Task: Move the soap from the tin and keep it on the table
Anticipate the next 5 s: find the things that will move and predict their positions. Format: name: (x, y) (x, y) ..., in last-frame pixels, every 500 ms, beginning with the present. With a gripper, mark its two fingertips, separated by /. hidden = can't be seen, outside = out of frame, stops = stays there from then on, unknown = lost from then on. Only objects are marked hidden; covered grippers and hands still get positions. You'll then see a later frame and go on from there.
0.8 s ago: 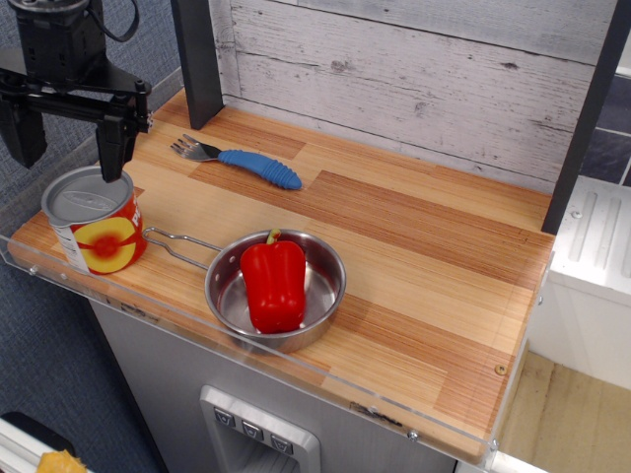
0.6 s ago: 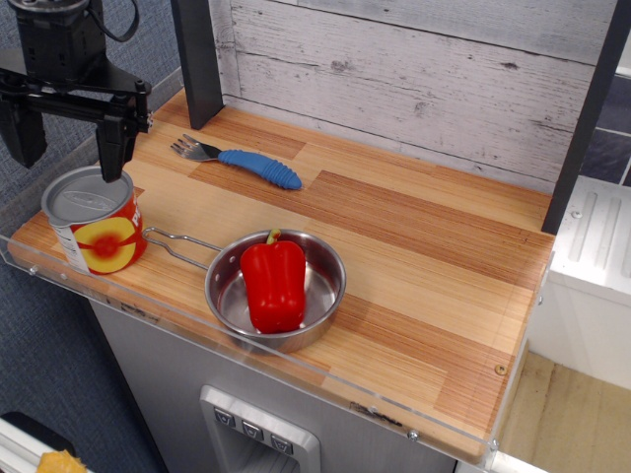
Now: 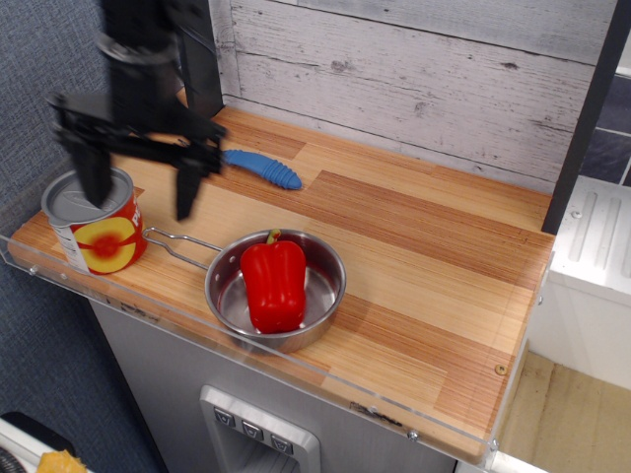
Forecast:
red bell pepper: (274, 284) (274, 284) (274, 284) (274, 284) (274, 284) (273, 284) (269, 284) (266, 283) (262, 262) (283, 232) (376, 200)
black robot gripper: (99, 205)/(183, 219) (183, 256)/(272, 259) (218, 278)/(305, 272) (229, 291)/(312, 280) (236, 301)/(315, 289) (235, 307)/(315, 295) (234, 315)/(309, 305) (234, 318)/(306, 308) (226, 296)/(302, 290) (246, 264)/(324, 260) (342, 229)/(415, 220)

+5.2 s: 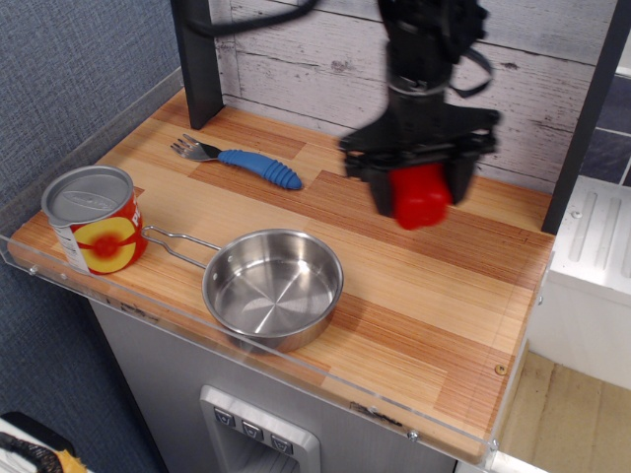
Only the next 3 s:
red bell pepper: (418, 187) (467, 178) (487, 183) (482, 187) (472, 194) stops
black robot gripper: (386, 216)/(456, 204) (437, 204)/(502, 196) (457, 207)/(521, 203) (453, 204)/(520, 200) (445, 200)/(517, 196) (419, 172)/(497, 172) (357, 138)/(438, 147)

